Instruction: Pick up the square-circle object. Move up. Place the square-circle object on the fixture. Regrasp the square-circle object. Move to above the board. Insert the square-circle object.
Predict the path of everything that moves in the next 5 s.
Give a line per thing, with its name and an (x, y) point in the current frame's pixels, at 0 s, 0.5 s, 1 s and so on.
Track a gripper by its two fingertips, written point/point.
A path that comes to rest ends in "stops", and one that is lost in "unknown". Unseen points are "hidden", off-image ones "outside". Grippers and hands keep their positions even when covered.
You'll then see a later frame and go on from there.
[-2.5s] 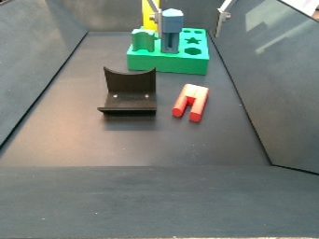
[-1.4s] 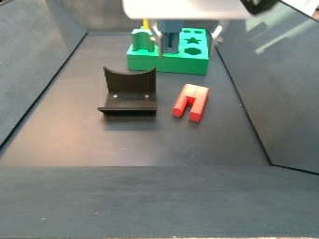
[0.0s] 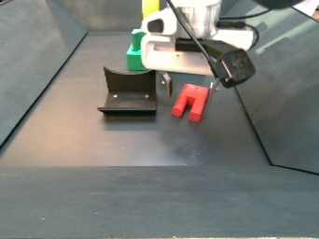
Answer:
red square-circle peg: (191, 101) (191, 101) (191, 101) (191, 101) (191, 101) (191, 101) (207, 106) (208, 105) (208, 102) (209, 91) (211, 78)
gripper: (171, 95)/(205, 99) (173, 98)/(207, 103) (178, 100)/(212, 107) (172, 104)/(206, 110) (178, 101)/(211, 107) (178, 103)/(211, 109) (198, 108)/(214, 110) (198, 107)/(214, 110) (197, 106)/(213, 108) (198, 95)/(215, 98) (200, 80)/(218, 83)

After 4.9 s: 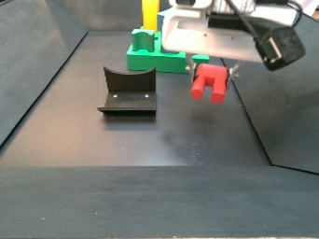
red square-circle peg: (210, 82) (214, 60) (219, 39) (213, 26) (193, 23) (176, 22) (161, 23) (147, 24) (141, 39) (136, 57) (132, 76)
gripper: (200, 83)/(217, 86) (203, 63)/(222, 65) (208, 36)/(229, 39) (200, 30)/(220, 29) (179, 27)/(198, 26) (165, 26)/(183, 24) (148, 30)/(168, 30) (135, 30)/(156, 30) (121, 31)/(142, 30) (120, 49)/(139, 48) (122, 76)/(140, 75)

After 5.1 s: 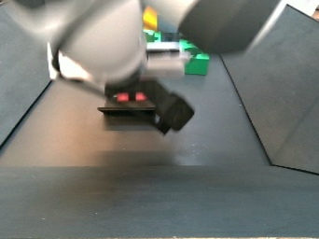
gripper: (122, 81)/(139, 81) (121, 90)/(137, 90) (108, 84)/(145, 84) (103, 60)/(144, 59) (101, 37)/(143, 36) (104, 8)/(146, 5) (104, 10)/(145, 5) (104, 11)/(146, 6) (104, 9)/(147, 6) (103, 6)/(149, 5) (105, 11)/(149, 9)

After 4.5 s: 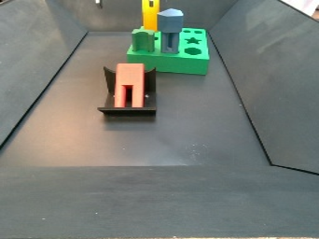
red square-circle peg: (130, 85) (130, 85) (130, 85) (130, 85) (130, 84) (131, 84) (121, 60) (112, 27) hidden hidden hidden
gripper: (103, 6)/(149, 5) (105, 11)/(149, 9) (111, 48)/(151, 44) (113, 72)/(150, 69) (113, 81)/(149, 78) (124, 82)/(140, 81) (113, 57)/(130, 57) (104, 26)/(123, 25) outside outside outside

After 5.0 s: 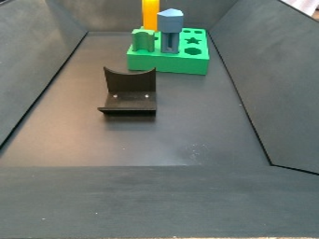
red square-circle peg: hidden hidden hidden hidden hidden hidden (185, 1) (186, 4) (188, 8) (190, 11) (191, 14)
gripper: outside outside outside outside outside outside outside outside (180, 3)/(191, 2) (183, 9)/(194, 8) (184, 10)/(195, 9)

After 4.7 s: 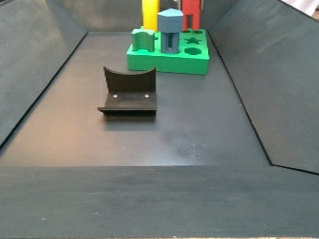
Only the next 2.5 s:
red square-circle peg: (190, 13) (192, 14) (193, 15) (194, 19) (194, 25) (193, 31)
gripper: (184, 10)/(195, 9) (186, 9)/(197, 8) (187, 10)/(198, 9) (187, 13)/(198, 12) (188, 18)/(198, 17) (187, 28)/(198, 28)

